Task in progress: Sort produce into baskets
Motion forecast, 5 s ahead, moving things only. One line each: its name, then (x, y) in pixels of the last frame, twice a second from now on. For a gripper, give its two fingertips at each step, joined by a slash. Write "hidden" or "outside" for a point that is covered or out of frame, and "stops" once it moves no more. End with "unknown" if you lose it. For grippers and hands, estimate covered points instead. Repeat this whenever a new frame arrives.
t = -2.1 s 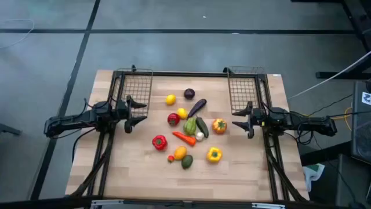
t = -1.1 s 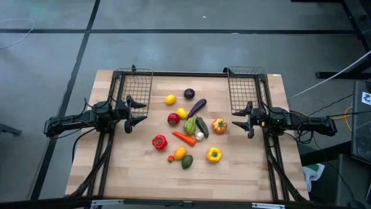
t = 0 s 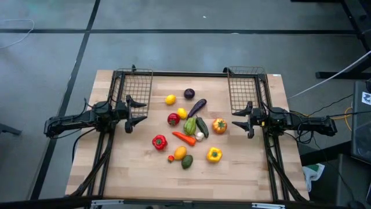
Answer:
robot's left gripper: (147, 106)/(147, 118) (144, 104)/(142, 116) (149, 105)/(147, 118) (158, 115)/(157, 128) (157, 126)/(160, 136) (156, 135)/(161, 144) (155, 137)/(160, 146) (156, 135)/(162, 144) (157, 136)/(163, 145) (157, 139)/(162, 147) (157, 139)/(163, 148)

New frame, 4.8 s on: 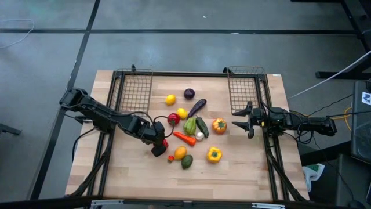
red bell pepper: (161, 143) (161, 144) (161, 144) (161, 144) (161, 144) (161, 144) (163, 142) (165, 133) (158, 123) (147, 111) (136, 99)
robot's left gripper: (156, 139)/(162, 148) (158, 140)/(163, 149) (158, 140)/(163, 149) (158, 140)/(163, 149) (158, 140)/(162, 147) (158, 140)/(162, 148) (159, 138)/(164, 145) (160, 132)/(166, 137) (160, 120)/(166, 125) (148, 100)/(154, 102) (129, 99)/(137, 100)

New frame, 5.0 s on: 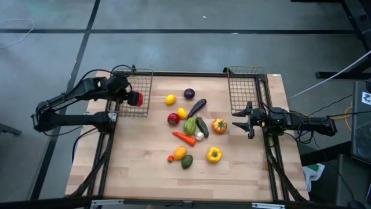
red bell pepper: (136, 99) (136, 102) (136, 105) (136, 107) (138, 109) (139, 110) (139, 110) (138, 110) (138, 110) hidden (138, 110)
robot's left gripper: (129, 99)/(137, 100) (132, 104)/(139, 106) (132, 107)/(139, 108) (132, 108)/(139, 109) (133, 109)/(140, 111) (131, 107)/(142, 110) (137, 101)/(146, 104) (154, 94)/(160, 98) (168, 98)/(173, 105) (181, 109)/(183, 119) (189, 127)/(188, 141)

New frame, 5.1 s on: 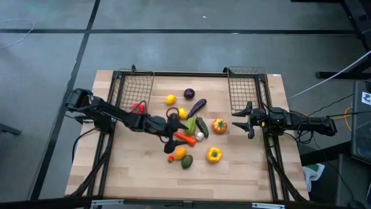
orange carrot: (185, 138) (185, 138) (185, 138) (185, 138) (187, 135) (187, 127) (175, 104) (154, 85) (140, 87) (134, 93) (132, 96)
robot's left gripper: (189, 130)/(188, 143) (186, 134)/(185, 144) (181, 132)/(181, 141) (180, 131)/(180, 139) (180, 133)/(181, 137) (182, 129)/(183, 133) (168, 104)/(169, 108) (146, 89)/(149, 92) (132, 92)/(136, 95) (127, 101)/(130, 103) (127, 103)/(130, 105)

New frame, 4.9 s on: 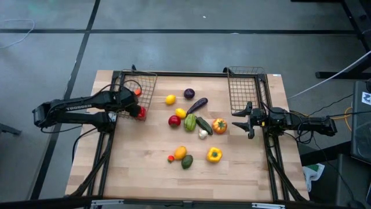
robot's right gripper: (232, 123)/(232, 115) (232, 123)/(232, 115) (232, 123)/(232, 115) (232, 121)/(232, 114) (235, 119)/(235, 111) (236, 117)/(236, 109) (230, 120)/(230, 111) (216, 128)/(213, 119) (212, 126)/(211, 117) (213, 123)/(213, 115) (218, 130)/(216, 118)

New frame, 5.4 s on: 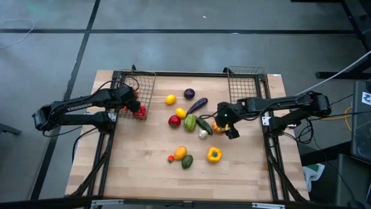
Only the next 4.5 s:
orange heirloom tomato: (219, 126) (219, 126) (220, 125) (219, 125) (219, 125) (217, 125) (215, 125) (213, 122) (211, 110) (216, 95)
robot's right gripper: (221, 133)/(216, 119) (222, 133)/(216, 120) (222, 131)/(217, 118) (221, 132)/(216, 119) (220, 132)/(216, 119) (218, 132)/(215, 119) (214, 131)/(211, 118) (211, 129)/(209, 115) (208, 115)/(208, 102) (215, 100)/(217, 87)

